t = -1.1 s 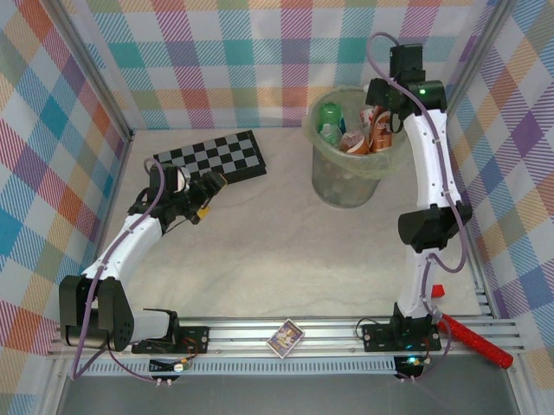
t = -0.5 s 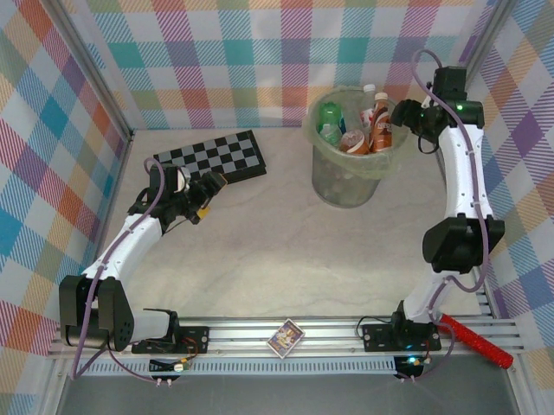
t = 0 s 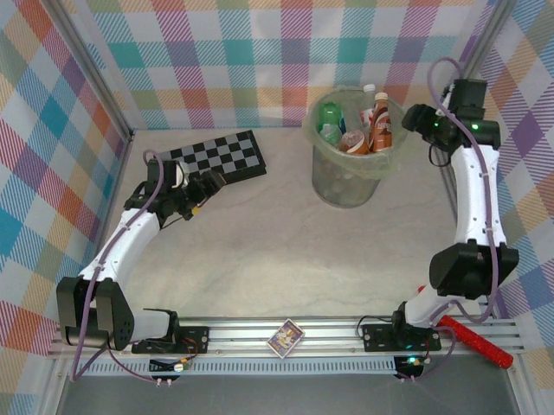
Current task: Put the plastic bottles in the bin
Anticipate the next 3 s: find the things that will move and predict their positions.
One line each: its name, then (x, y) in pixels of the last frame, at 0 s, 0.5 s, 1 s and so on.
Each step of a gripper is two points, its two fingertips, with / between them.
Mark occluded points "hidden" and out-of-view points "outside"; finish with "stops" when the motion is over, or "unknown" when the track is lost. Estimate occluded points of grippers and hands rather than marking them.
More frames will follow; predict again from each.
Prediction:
robot's left gripper: (202, 203)/(221, 184) (175, 204)/(201, 188) (153, 213)/(183, 203) (161, 211)/(191, 205) (166, 205)/(195, 199) stops
robot's right gripper: (410, 120)/(433, 133) (415, 170)/(444, 186) (382, 204)/(410, 213) (373, 208)/(401, 214) (373, 196)/(402, 199) (368, 200)/(396, 202) (368, 200)/(396, 201)

